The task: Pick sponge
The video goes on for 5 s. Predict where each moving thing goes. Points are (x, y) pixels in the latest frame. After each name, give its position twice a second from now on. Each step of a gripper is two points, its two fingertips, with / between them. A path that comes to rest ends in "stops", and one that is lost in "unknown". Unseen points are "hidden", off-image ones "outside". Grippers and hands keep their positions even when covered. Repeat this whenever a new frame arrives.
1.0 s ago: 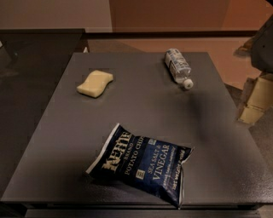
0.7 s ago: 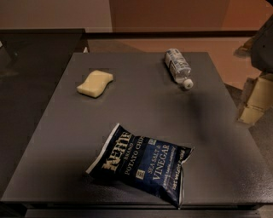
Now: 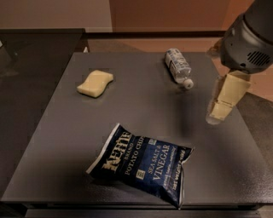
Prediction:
robot gripper: (212, 122)/(209, 54) (183, 118)/(186, 55) (154, 113)/(163, 57) (131, 110)/(143, 59) (118, 108)/(132, 62) (105, 105)/(120, 64) (96, 104)/(111, 67) (93, 104)/(108, 70) (90, 104)/(105, 72) (91, 99)/(102, 73) (92, 94)/(99, 75)

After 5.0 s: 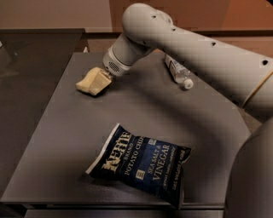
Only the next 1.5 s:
yellow sponge: (93, 81) (93, 71) (93, 58) (93, 49)
robot gripper: (92, 94)/(99, 75) (94, 84)/(101, 65) (96, 73)/(103, 52) (98, 65)/(105, 43)

